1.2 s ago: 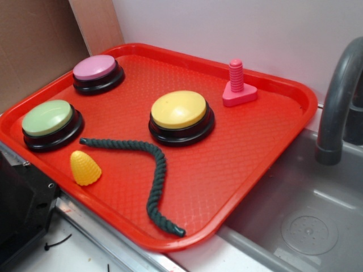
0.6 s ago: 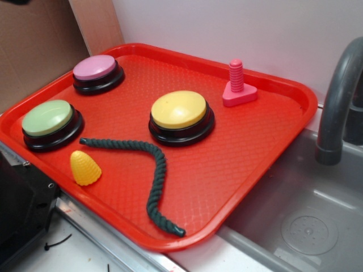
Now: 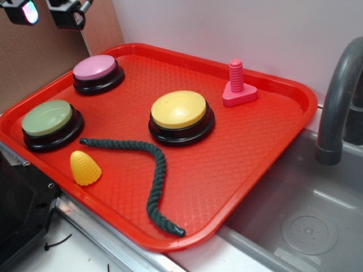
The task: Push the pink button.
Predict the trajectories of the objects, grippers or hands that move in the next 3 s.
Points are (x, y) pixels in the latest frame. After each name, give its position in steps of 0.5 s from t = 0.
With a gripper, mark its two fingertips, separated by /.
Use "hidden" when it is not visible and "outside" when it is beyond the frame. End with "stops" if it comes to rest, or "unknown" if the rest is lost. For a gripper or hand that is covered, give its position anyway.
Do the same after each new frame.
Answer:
robot's right gripper: (34, 24)/(73, 28) (45, 54)/(84, 53) (68, 65)/(103, 67) (65, 72)/(100, 76) (51, 46)/(87, 50) (44, 36)/(81, 39) (41, 27)/(79, 30)

